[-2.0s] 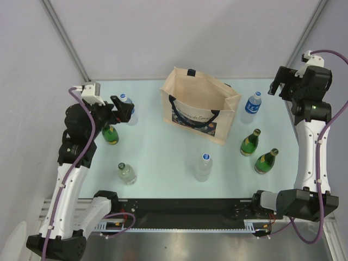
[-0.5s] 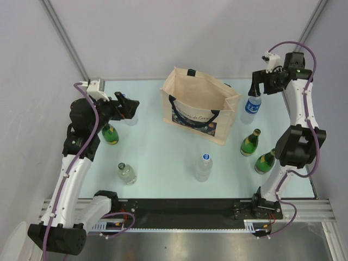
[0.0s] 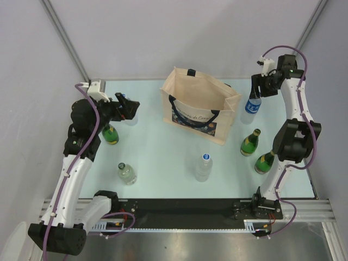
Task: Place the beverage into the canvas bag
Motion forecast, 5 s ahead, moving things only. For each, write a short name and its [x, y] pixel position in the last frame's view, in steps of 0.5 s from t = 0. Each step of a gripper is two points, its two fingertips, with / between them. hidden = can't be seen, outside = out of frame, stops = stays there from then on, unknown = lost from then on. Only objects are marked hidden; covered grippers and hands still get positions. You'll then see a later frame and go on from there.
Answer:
blue-label water bottle: [251, 108] [251, 108] [254, 105] [242, 79] [215, 70] [200, 74] [186, 85] [181, 92] [180, 95] stops
robot's left gripper: [121, 103]/[138, 102] [121, 103]/[138, 103] [121, 103]/[138, 103] [124, 104]/[141, 104] [124, 104]/[141, 104] [124, 104]/[140, 104] [124, 106]/[140, 106] [123, 107]/[140, 108] [124, 108]/[141, 108] [121, 101]/[138, 98] [116, 99]/[133, 94]
robot's right gripper: [250, 98]/[260, 96] [250, 98]/[259, 96] [254, 92]/[259, 91] [247, 60]/[253, 57] [210, 53]/[216, 48] [194, 59]/[198, 54] [180, 70]/[185, 67] [176, 80]/[180, 77] [172, 86]/[182, 77] [182, 80]/[190, 66] [199, 96]/[208, 80]

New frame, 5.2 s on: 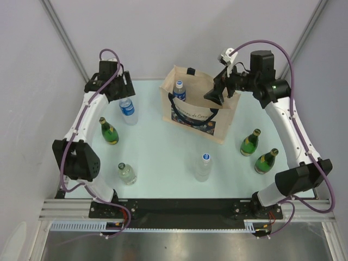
blue-label water bottle: [128, 110] [128, 110] [128, 110] [129, 110] [134, 104] [142, 87] [157, 66] [184, 69] [189, 82] [183, 100] [175, 104]
robot's left gripper: [117, 98]/[132, 94] [117, 100]/[130, 97] [120, 102]/[128, 100] [121, 100]/[127, 99] [126, 96]/[133, 96] [134, 72]/[141, 74] [149, 42]/[156, 44] [179, 49]/[185, 51] [189, 64]/[195, 66] [182, 93]/[187, 96] [172, 90]/[178, 92]
robot's right gripper: [204, 96]/[214, 80] [211, 94]/[221, 81] [211, 94]/[221, 80] [211, 95]/[221, 82] [211, 96]/[221, 82] [211, 96]/[221, 82] [212, 97]/[222, 83] [218, 97]/[229, 85] [220, 99]/[230, 87] [220, 101]/[231, 90] [219, 104]/[229, 92]

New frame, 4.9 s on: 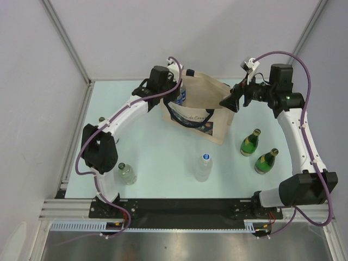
robot's left gripper: [173, 91]/[179, 93] [172, 90]/[177, 92] [170, 91]/[179, 95] [165, 84]/[180, 90] [151, 72]/[170, 79] [160, 80]/[177, 88] [178, 80]/[192, 87] [178, 89]/[188, 94] [177, 93]/[182, 95] [171, 91]/[177, 93] [170, 90]/[175, 92]
robot's right gripper: [220, 103]/[230, 91] [214, 113]/[221, 99] [208, 129]/[211, 111] [209, 141]/[207, 122] [209, 156]/[202, 137] [209, 161]/[202, 143] [211, 155]/[206, 136] [212, 145]/[210, 127] [213, 137]/[213, 120] [208, 112]/[212, 95] [211, 114]/[211, 114]

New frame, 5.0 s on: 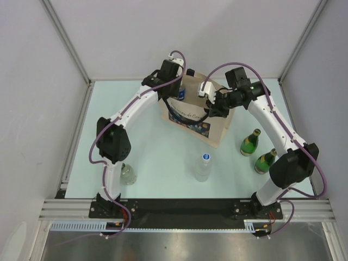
clear plastic bottle with blue cap: [203, 167] [203, 167] [203, 167] [203, 167] [203, 167] [203, 167] [203, 167] [203, 167] [203, 167] [194, 150] [187, 117]
robot's left gripper: [170, 91]/[176, 92] [168, 91]/[173, 92] [166, 94]/[172, 95] [163, 81]/[176, 85] [172, 78]/[185, 84] [149, 78]/[169, 85] [136, 94]/[156, 98] [133, 96]/[154, 101] [132, 96]/[153, 101] [131, 99]/[151, 103] [128, 102]/[149, 105]
robot's right gripper: [210, 114]/[210, 114] [212, 118]/[212, 118] [213, 133]/[214, 118] [207, 127]/[209, 112] [206, 127]/[208, 112] [206, 150]/[200, 134] [208, 162]/[201, 148] [208, 167]/[202, 156] [204, 161]/[202, 157] [198, 146]/[196, 140] [183, 108]/[183, 101]

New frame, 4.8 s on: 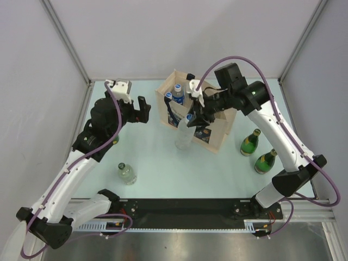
clear plastic bottle with blue cap: [185, 132] [189, 91] [194, 78] [195, 88] [191, 97] [190, 102] [190, 104] stops
robot's left gripper: [129, 102]/[149, 105] [127, 103]/[148, 106] [127, 104]/[148, 107] [126, 104]/[147, 107] [126, 103]/[147, 107] [126, 105]/[146, 108] [128, 109]/[148, 111] [131, 117]/[150, 116] [125, 142]/[144, 136] [116, 164]/[134, 156] [118, 168]/[130, 162]
robot's right gripper: [187, 124]/[187, 117] [182, 71]/[185, 65] [194, 61]/[197, 56] [192, 77]/[195, 73] [185, 87]/[188, 83] [186, 95]/[188, 91] [187, 97]/[192, 88] [190, 90]/[196, 79] [202, 96]/[208, 83] [209, 106]/[215, 94] [213, 106]/[220, 95]

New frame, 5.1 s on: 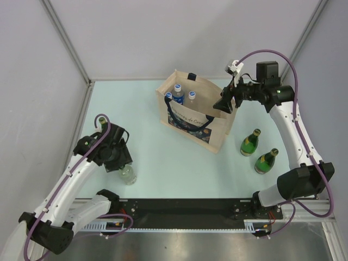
clear glass bottle: [127, 173] [127, 173] [127, 173] [127, 173] [132, 162] [141, 144] [150, 124] [163, 105] [177, 90] [184, 86] [182, 89]
robot's left gripper: [118, 168]/[130, 163] [118, 168]/[128, 164] [118, 169]/[128, 166] [120, 168]/[125, 166] [122, 159]/[128, 158] [133, 137]/[139, 139] [144, 113]/[149, 116] [158, 89]/[163, 93] [175, 70]/[180, 73] [183, 67]/[188, 70] [182, 70]/[187, 73]
robot's right gripper: [213, 106]/[220, 95] [214, 106]/[220, 95] [214, 106]/[221, 94] [214, 106]/[221, 95] [214, 106]/[221, 95] [215, 107]/[222, 95] [216, 104]/[223, 92] [222, 99]/[230, 87] [226, 97]/[234, 86] [217, 106]/[222, 94] [201, 122]/[204, 111]

